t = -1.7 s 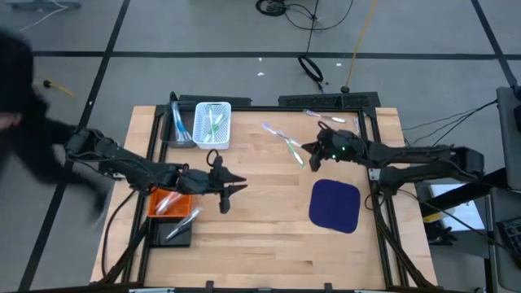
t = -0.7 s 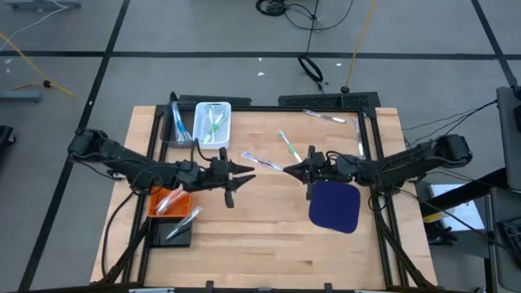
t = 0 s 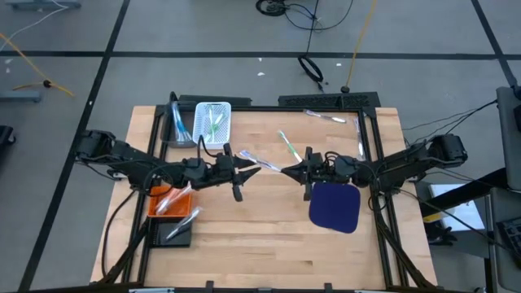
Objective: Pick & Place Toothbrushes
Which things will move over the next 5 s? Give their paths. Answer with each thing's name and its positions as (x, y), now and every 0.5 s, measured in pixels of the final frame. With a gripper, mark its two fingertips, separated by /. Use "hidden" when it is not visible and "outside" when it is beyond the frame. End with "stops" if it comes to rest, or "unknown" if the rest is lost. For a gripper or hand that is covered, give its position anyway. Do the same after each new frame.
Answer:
wrapped purple toothbrush: (261, 161) (262, 163) (263, 164) (263, 164) (247, 174) (217, 187) (193, 206) (176, 224) stops
robot's left gripper: (259, 162)/(261, 168) (260, 161)/(261, 167) (260, 161)/(261, 166) (260, 163)/(261, 163) (256, 171)/(256, 172) (216, 185)/(216, 185) (197, 202)/(197, 202) (181, 218)/(181, 218) (175, 218)/(175, 218) (173, 217)/(175, 220) (174, 214)/(178, 221)

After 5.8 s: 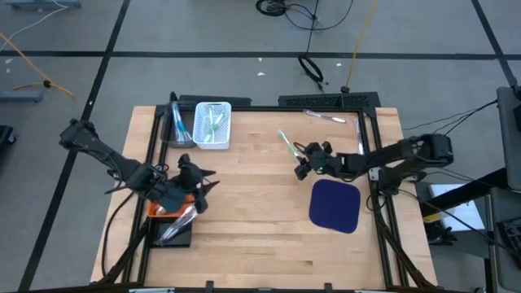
wrapped green toothbrush: (291, 148) (291, 148) (291, 147) (274, 150) (266, 160) (266, 165) (266, 166) (269, 168) (262, 165) (222, 131) (204, 127)
robot's left gripper: (217, 173)/(220, 181) (222, 168)/(227, 176) (225, 167)/(229, 175) (228, 167)/(232, 175) (239, 167)/(243, 175) (255, 166)/(257, 175) (267, 163)/(268, 172) (268, 167)/(268, 167) (265, 167)/(265, 167) (224, 132)/(225, 133) (203, 122)/(203, 122)
robot's right gripper: (297, 156)/(302, 152) (295, 159)/(299, 155) (297, 159)/(299, 157) (286, 159)/(286, 159) (277, 170)/(278, 170) (279, 176)/(279, 175) (279, 176)/(279, 175) (278, 177)/(279, 175) (278, 172)/(280, 165) stops

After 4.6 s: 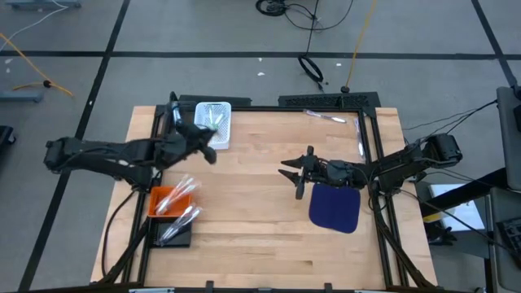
wrapped green toothbrush: (217, 125) (202, 127) (208, 122) (212, 121) stops
robot's left gripper: (218, 129)/(218, 129) (203, 121)/(203, 121) (206, 119)/(206, 119) (210, 121)/(212, 121) (207, 118)/(215, 121) (222, 128)/(229, 133) (239, 154)/(243, 162) (244, 155)/(248, 164) (246, 151)/(251, 160) stops
robot's right gripper: (279, 169)/(281, 163) (279, 169)/(281, 162) (279, 169)/(281, 162) (279, 169)/(281, 163) (279, 170)/(281, 163) (285, 154)/(289, 149) (313, 135)/(318, 132) (330, 128)/(336, 125) (336, 123)/(341, 120) (330, 118)/(335, 114) (332, 119)/(336, 117)

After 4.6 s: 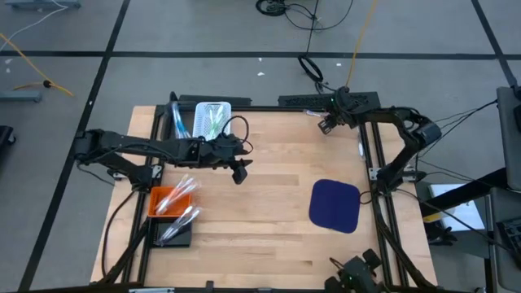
wrapped gray toothbrush: (325, 116) (325, 117) (318, 118) (299, 125) (281, 139) (274, 150) (274, 155) (271, 157) (257, 164) (230, 177) (187, 214)
robot's left gripper: (248, 152)/(253, 160) (248, 152)/(253, 161) (248, 152)/(253, 161) (248, 152)/(253, 161) (249, 158)/(253, 168) (257, 156)/(261, 166) (267, 148)/(271, 160) (276, 152)/(278, 156) (274, 158)/(275, 158) (242, 179)/(242, 179) (201, 209)/(201, 210)
robot's right gripper: (330, 119)/(335, 116) (333, 120)/(335, 119) (330, 121)/(330, 121) (308, 128)/(308, 128) (291, 139)/(291, 139) (275, 150)/(275, 150) (277, 156)/(277, 156) (277, 159)/(277, 159) stops

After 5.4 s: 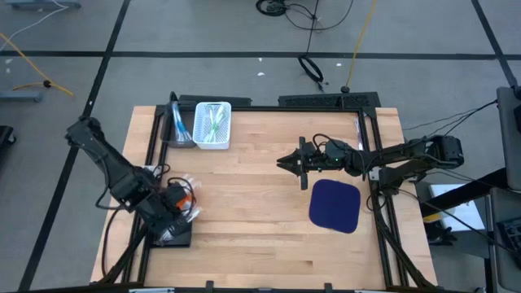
robot's left gripper: (185, 218)/(185, 218) (172, 221)/(172, 222) (172, 221)/(173, 222) (170, 218)/(174, 223) (179, 210)/(182, 215) (200, 185)/(204, 190) (211, 176)/(214, 181) stops
robot's right gripper: (277, 164)/(277, 161) (277, 164)/(277, 161) (277, 164)/(277, 162) (277, 165)/(277, 162) (277, 164)/(277, 161) (300, 139)/(302, 138) (338, 141)/(339, 140) (355, 141)/(357, 140) (354, 143)/(358, 141) (359, 149)/(364, 146) (357, 156)/(360, 154)

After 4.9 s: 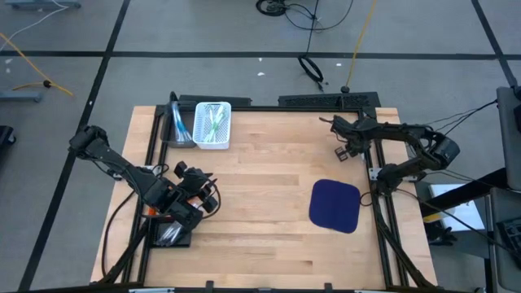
wrapped gray toothbrush: (357, 142) (345, 145) (330, 151) (323, 157) (322, 157) (322, 157) (311, 155) (296, 155) (280, 171) (276, 182) (280, 194)
robot's left gripper: (213, 174)/(217, 179) (213, 174)/(217, 179) (213, 174)/(217, 179) (216, 176)/(220, 181) (217, 176)/(221, 181) (217, 177)/(221, 182) (217, 176)/(221, 181) (225, 175)/(229, 180) (236, 173)/(239, 178) (246, 176)/(248, 182) (266, 188)/(268, 196)
robot's right gripper: (358, 155)/(361, 153) (351, 158)/(351, 158) (331, 150)/(331, 150) (319, 153)/(319, 153) (322, 161)/(325, 156) (321, 162)/(325, 155) (318, 157)/(319, 156) (296, 155)/(296, 155) (280, 171)/(280, 171) (272, 186)/(272, 186) (275, 195)/(275, 195)

